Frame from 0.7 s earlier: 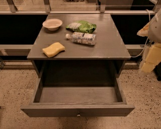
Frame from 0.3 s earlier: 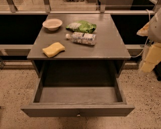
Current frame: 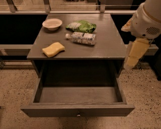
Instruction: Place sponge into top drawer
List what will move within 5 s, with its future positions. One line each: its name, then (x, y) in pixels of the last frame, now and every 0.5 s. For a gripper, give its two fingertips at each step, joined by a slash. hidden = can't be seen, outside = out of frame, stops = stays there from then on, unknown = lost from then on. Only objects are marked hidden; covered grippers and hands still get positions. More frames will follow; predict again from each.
yellow sponge: (54, 50) (54, 50) (54, 50) (54, 50) (54, 50) (54, 50) (54, 50) (53, 50) (54, 51) (56, 53) (60, 59)
robot gripper with yellow fingers: (127, 69)/(122, 30) (99, 69)/(87, 35) (90, 69)/(76, 37) (81, 63)/(64, 36) (72, 57)/(54, 36) (65, 54)/(50, 38) (62, 54)/(52, 44) (59, 53)/(53, 46) (60, 53)/(54, 47) (64, 57)/(58, 49) (67, 65)/(62, 53)

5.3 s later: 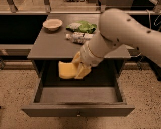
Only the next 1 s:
yellow sponge: (71, 70) (83, 89) (87, 92)
robot gripper with yellow fingers: (77, 77)/(73, 65) (88, 95)/(85, 85) (91, 98)/(89, 88)

